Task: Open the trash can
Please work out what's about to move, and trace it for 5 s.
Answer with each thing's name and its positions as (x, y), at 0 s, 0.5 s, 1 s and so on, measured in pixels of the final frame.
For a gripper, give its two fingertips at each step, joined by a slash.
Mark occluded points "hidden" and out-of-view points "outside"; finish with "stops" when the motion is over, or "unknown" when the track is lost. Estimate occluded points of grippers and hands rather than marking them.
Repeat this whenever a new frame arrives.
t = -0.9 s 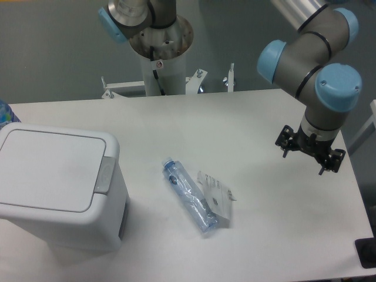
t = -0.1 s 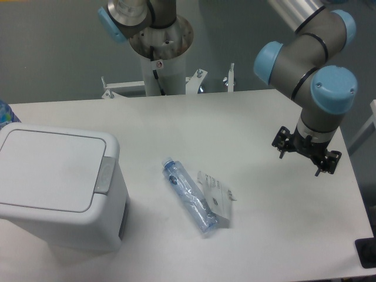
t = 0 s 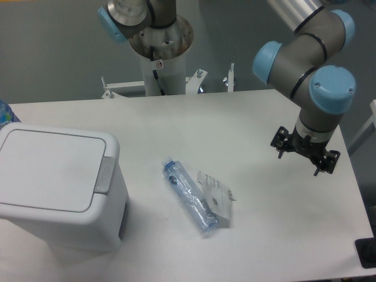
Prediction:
white trash can lid: (50, 170) (50, 170) (50, 170) (50, 170) (50, 170) (50, 170) (50, 170) (50, 170) (27, 155) (7, 149) (6, 153)
gripper: (315, 171)/(283, 155) (307, 171)/(271, 161) (289, 179)/(250, 171) (259, 186)/(217, 175) (200, 194)/(156, 182) (155, 196)/(110, 184) (153, 191)/(109, 179) (154, 190)/(110, 179) (154, 190)/(111, 179) (154, 190)/(111, 179) (162, 191)/(117, 180)

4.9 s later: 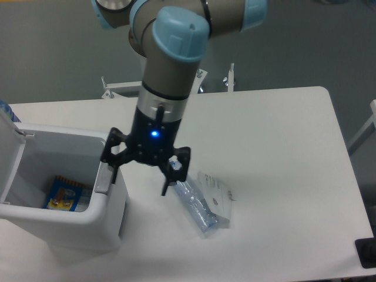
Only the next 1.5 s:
gripper: (158, 191)/(113, 180) (214, 193)/(168, 185) (275, 186)/(233, 182) (316, 172)/(277, 164)

